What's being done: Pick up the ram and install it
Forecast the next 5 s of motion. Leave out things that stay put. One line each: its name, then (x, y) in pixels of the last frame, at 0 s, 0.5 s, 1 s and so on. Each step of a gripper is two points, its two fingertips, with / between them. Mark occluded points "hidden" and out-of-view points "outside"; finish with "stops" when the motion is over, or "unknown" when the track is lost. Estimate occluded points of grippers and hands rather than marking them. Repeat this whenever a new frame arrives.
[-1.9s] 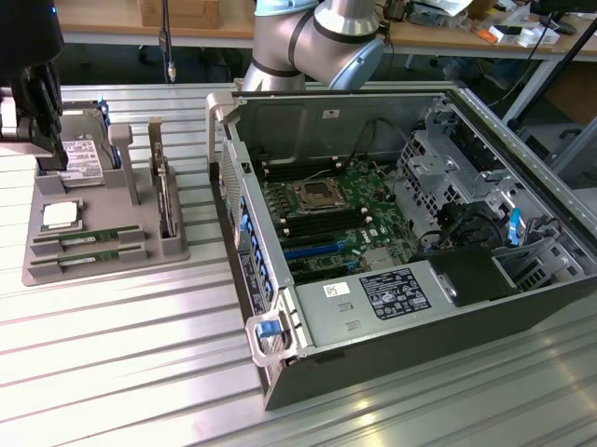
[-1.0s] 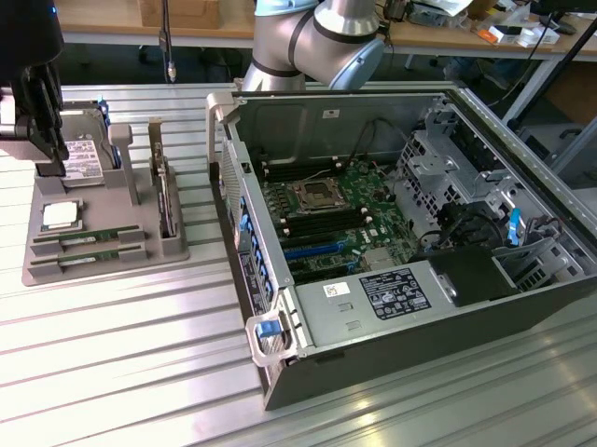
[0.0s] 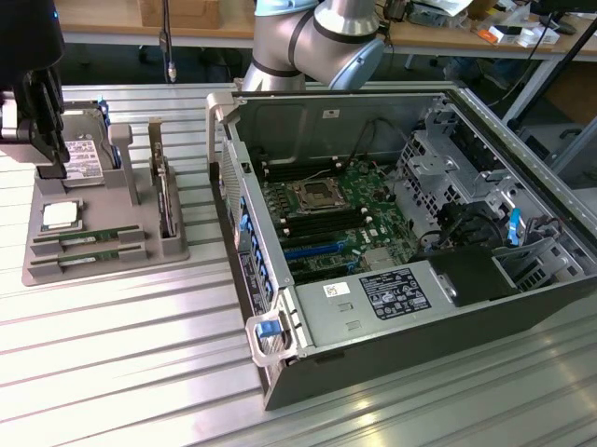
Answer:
gripper: (58, 162)/(55, 176) (59, 164)/(56, 177) (59, 165)/(57, 179) (60, 167)/(57, 180) (60, 168)/(58, 182) (61, 169)/(59, 183) (62, 171)/(59, 185) (62, 173)/(60, 186) (63, 174)/(61, 188) stops

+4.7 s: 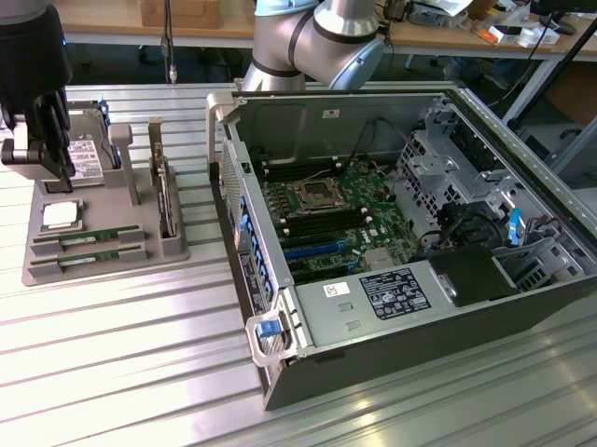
gripper: (64, 176)/(62, 190) (64, 178)/(62, 191) (65, 179)/(63, 193) (66, 180)/(64, 194) (66, 181)/(64, 195) (66, 182)/(64, 196) (67, 183)/(65, 197) (68, 185)/(66, 198) stops

